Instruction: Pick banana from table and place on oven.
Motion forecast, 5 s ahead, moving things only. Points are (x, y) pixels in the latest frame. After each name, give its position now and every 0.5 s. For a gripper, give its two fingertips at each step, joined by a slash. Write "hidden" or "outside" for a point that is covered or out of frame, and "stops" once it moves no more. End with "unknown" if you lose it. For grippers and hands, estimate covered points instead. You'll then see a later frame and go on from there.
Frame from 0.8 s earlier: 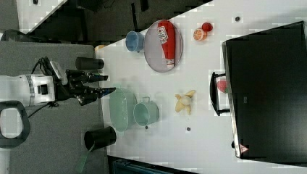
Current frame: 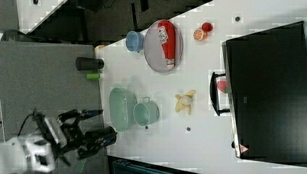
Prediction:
peeled plush banana: (185, 101) (185, 101) (185, 101) (185, 100) (184, 99) (167, 97) (136, 95) (118, 93) (192, 93) (229, 99) (249, 108)
black robot gripper: (103, 111)/(117, 133) (140, 107)/(152, 126) (168, 101)/(178, 117) (175, 97)/(185, 110) (178, 99)/(187, 107) (163, 98)/(172, 104) (131, 96)/(142, 102) (111, 93)/(124, 100) (181, 94)/(193, 105) (211, 92)/(225, 109) (221, 89)/(238, 113)

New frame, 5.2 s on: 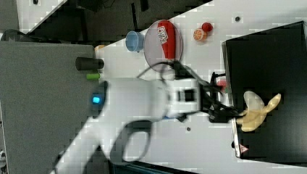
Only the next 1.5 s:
black robot gripper: (225, 88)/(243, 114) (166, 85)/(184, 104) (126, 95)/(141, 116) (98, 102)/(110, 124)

